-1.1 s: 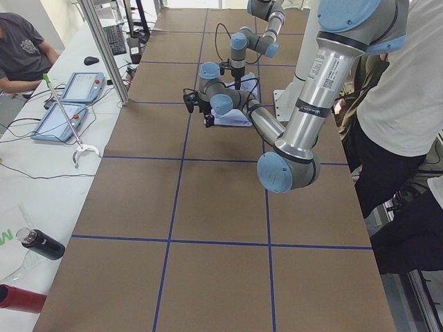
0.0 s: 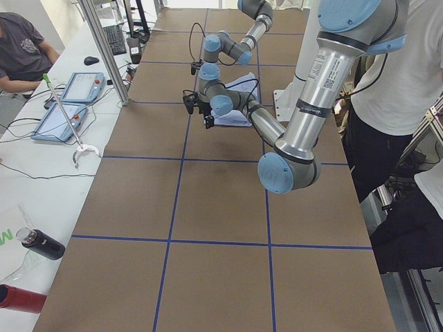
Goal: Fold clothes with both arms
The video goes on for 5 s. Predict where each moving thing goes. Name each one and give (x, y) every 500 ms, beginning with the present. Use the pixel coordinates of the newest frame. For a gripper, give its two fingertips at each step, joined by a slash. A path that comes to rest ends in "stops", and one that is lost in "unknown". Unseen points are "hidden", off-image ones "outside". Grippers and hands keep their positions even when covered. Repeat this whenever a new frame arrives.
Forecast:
robot's left gripper: (207, 128)/(201, 114) (202, 131)/(197, 117) (171, 149)/(173, 134) (139, 192)/(151, 174) (143, 230)/(154, 207) (163, 257)/(173, 232) (173, 255)/(181, 231) (180, 240)/(186, 216) (187, 234)/(191, 210) (189, 236)/(192, 212) (191, 243)/(194, 219)
robot's right gripper: (205, 98)/(206, 89) (196, 86)/(198, 78) (185, 49)/(186, 42) (190, 19)/(189, 13) (206, 9)/(206, 3) (212, 5)/outside (219, 7)/(221, 1) stops

